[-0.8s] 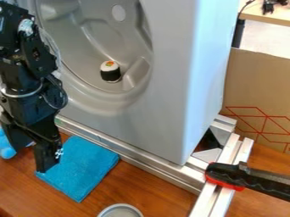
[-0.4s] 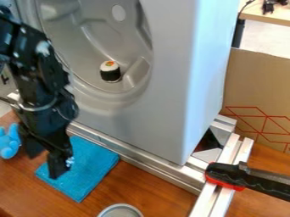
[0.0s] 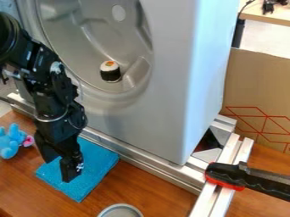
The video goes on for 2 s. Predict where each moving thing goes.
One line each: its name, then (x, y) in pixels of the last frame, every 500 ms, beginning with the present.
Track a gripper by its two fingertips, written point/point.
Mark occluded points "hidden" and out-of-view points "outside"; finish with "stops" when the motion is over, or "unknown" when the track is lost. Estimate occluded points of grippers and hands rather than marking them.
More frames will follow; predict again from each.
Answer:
blue folded cloth: (77, 168) (77, 168) (72, 172) (59, 183) (46, 194)
black robot gripper: (48, 163)/(67, 182) (58, 161)/(78, 177) (59, 165)/(79, 180) (46, 179)/(67, 194) (34, 193)/(54, 209)

